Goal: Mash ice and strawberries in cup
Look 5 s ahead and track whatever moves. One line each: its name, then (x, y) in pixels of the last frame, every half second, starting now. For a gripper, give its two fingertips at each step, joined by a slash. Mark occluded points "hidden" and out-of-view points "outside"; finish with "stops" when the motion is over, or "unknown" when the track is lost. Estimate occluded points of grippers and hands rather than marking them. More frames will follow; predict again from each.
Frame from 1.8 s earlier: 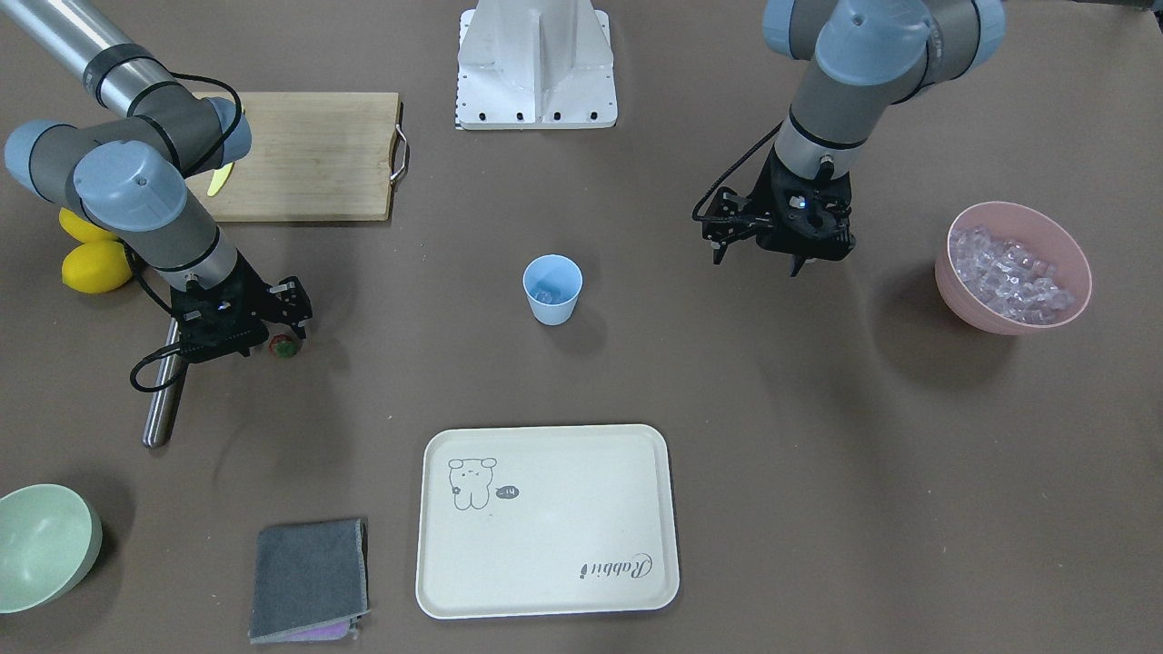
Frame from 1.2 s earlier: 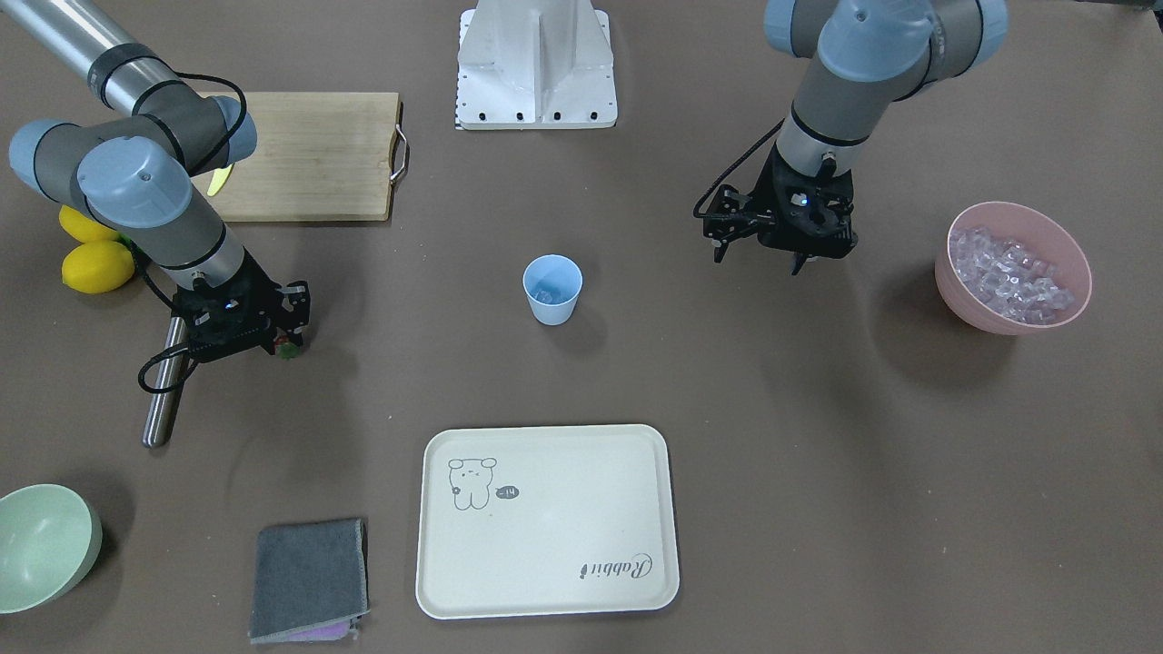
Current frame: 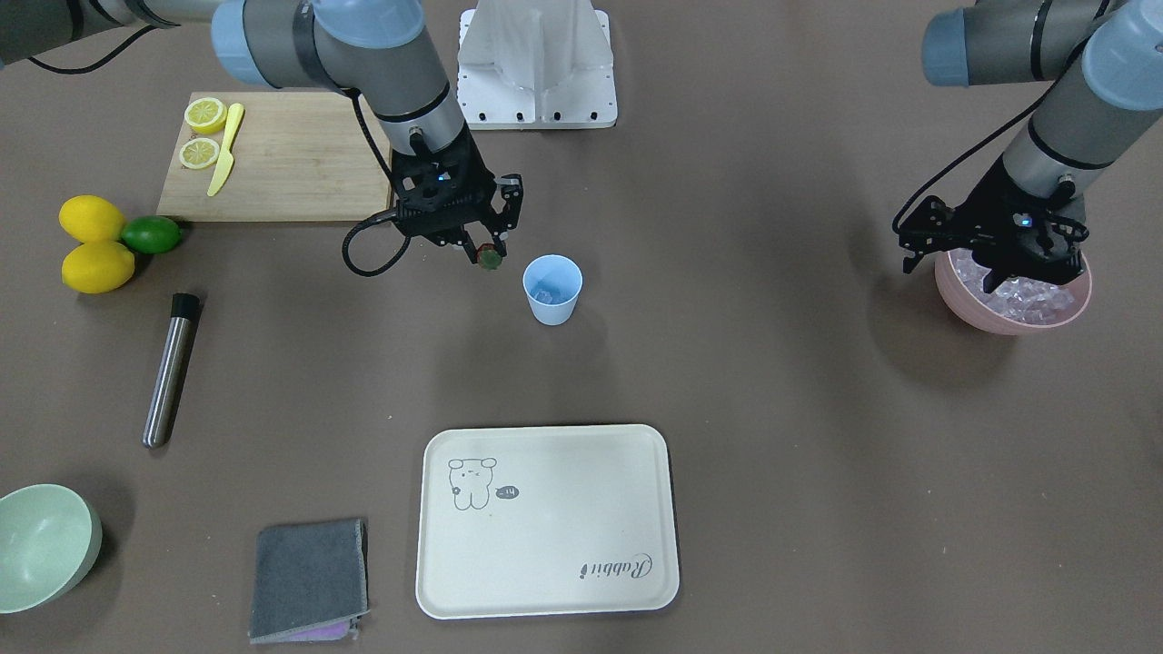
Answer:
strawberry: (489, 256) (514, 258) (538, 259) (547, 268) (551, 278) (554, 287) stops
steel muddler with black tip: (171, 369) (171, 369) (171, 369) (171, 369) (171, 369) (171, 369) (171, 369) (171, 369) (171, 369) (162, 374) (247, 358)
robot's left gripper: (983, 287)/(909, 269) (983, 288)/(910, 270) (984, 289)/(911, 271) (987, 288)/(913, 270) (1063, 293)/(983, 274) (1137, 285)/(1053, 268) stops
robot's right gripper: (507, 255)/(483, 261) (539, 248)/(515, 254) (557, 257)/(533, 262) (590, 257)/(531, 266) (495, 295)/(423, 308) (312, 335)/(237, 344) (225, 354)/(149, 354) (212, 383)/(143, 381) (194, 394)/(141, 392) (172, 402)/(150, 401) (202, 408)/(179, 409)

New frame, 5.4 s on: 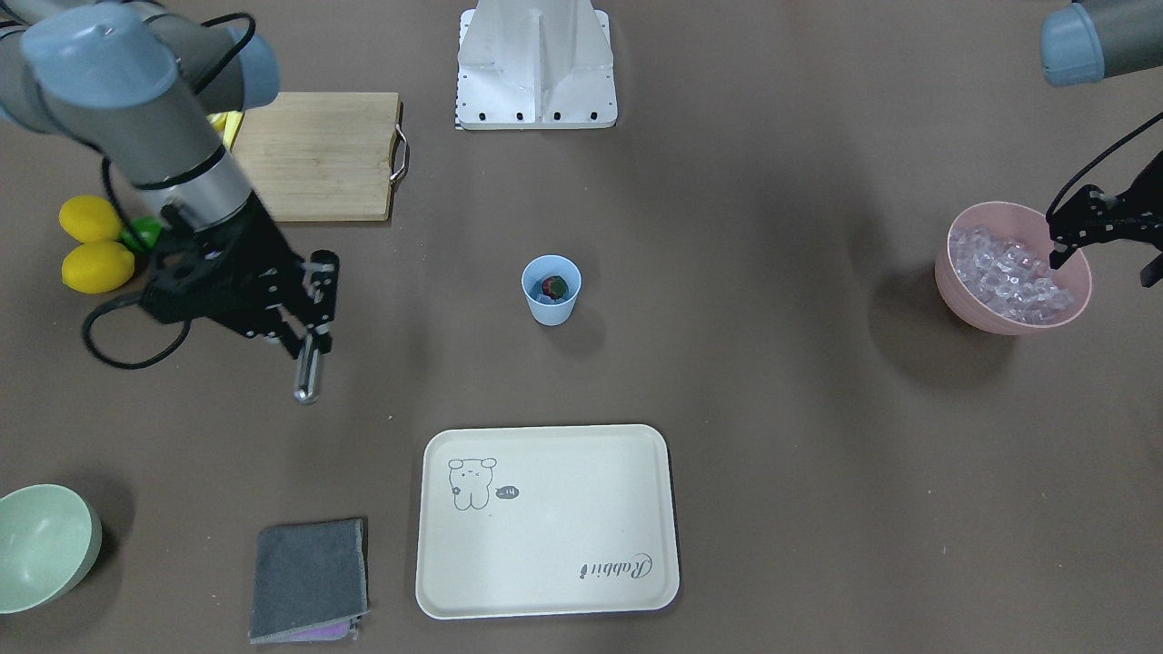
steel muddler with black tip: (312, 345) (456, 284) (538, 256) (554, 276) (556, 290) (557, 297) (561, 293) (565, 286) (563, 292) stops
robot's right gripper: (327, 352)/(304, 357) (498, 262)/(474, 274) (571, 240)/(550, 255) (574, 263)/(553, 276) (574, 294)/(554, 307) (576, 298)/(556, 310) (583, 293)/(563, 306) (589, 279)/(569, 293) (582, 292)/(562, 305) stops

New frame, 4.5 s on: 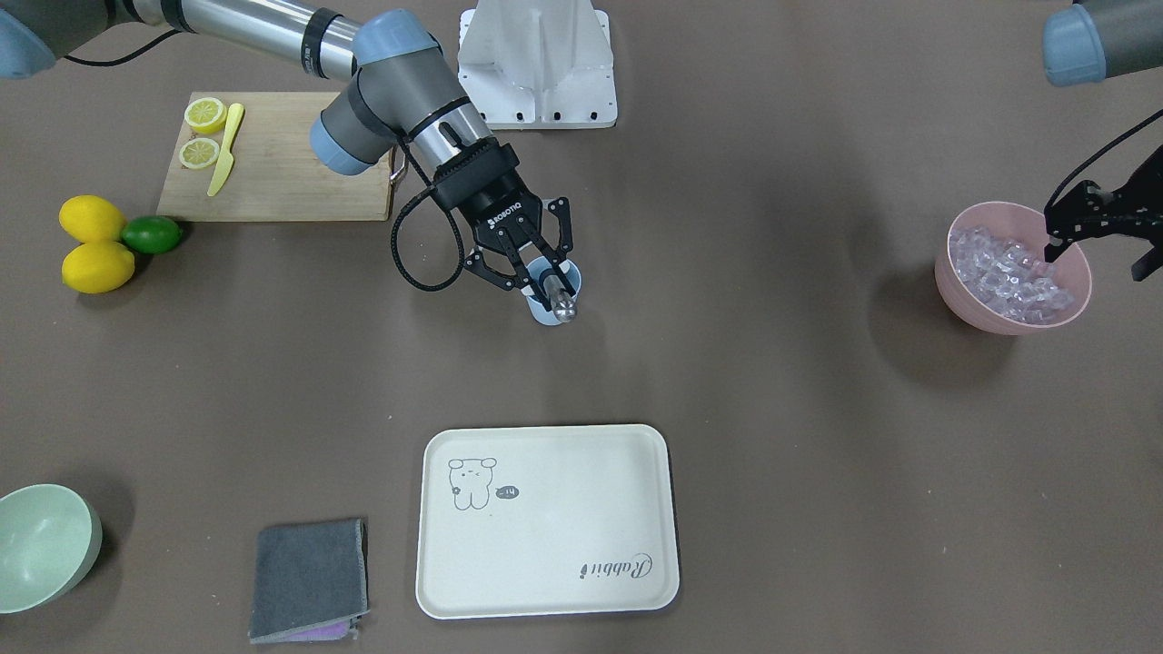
steel muddler with black tip: (560, 300) (557, 299) (509, 307) (377, 333) (245, 359) (179, 363) (160, 360) (150, 363) stops
robot's left gripper: (1132, 274)/(1051, 257) (1132, 273)/(1051, 255) (1133, 272)/(1051, 255) (1136, 271)/(1053, 254) (1137, 272)/(1054, 255) (1137, 272)/(1054, 255) (1136, 271)/(1052, 255) (1138, 267)/(1054, 251) (1140, 267)/(1056, 251) (1141, 269)/(1058, 253) outside/(1115, 255)
robot's right gripper: (577, 301)/(558, 314) (581, 294)/(561, 308) (541, 308)/(519, 323) (341, 381)/(318, 391) (219, 396)/(196, 400) (194, 394)/(173, 396) (168, 388)/(148, 390) (163, 390)/(141, 392) (172, 389)/(113, 394) (139, 405)/(66, 408) (64, 411)/outside

